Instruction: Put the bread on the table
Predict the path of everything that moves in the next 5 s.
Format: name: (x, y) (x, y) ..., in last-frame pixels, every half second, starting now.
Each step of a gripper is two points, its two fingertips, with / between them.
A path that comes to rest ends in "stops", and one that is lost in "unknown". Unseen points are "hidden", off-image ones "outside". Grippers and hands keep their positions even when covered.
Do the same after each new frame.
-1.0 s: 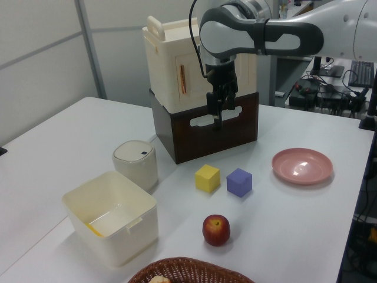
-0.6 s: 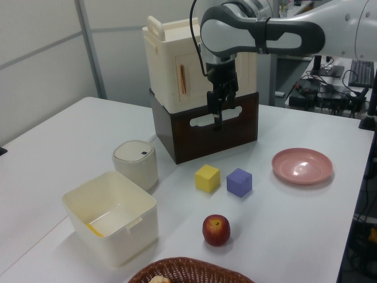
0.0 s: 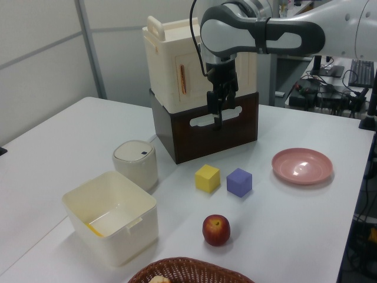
gripper: (232, 109)/(220, 124) (231, 110)/(220, 125) (231, 110)/(220, 125) (231, 110)/(220, 125) (231, 110)/(220, 125) (232, 111)/(221, 125) (225, 117)/(215, 133) (198, 148)/(193, 167) (180, 189)/(180, 213) (162, 245)/(168, 275) (151, 273)/outside

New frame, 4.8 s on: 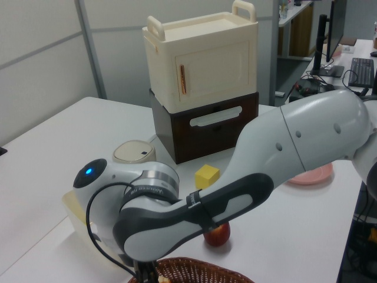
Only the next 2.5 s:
golden bread roll: (160, 280) (162, 281) (169, 277) (193, 219) (216, 168) (252, 200)
gripper: (155, 267)/outside outside (164, 281)/outside (194, 213)/(195, 216) (218, 160)/(218, 162) (235, 137)/(231, 149)

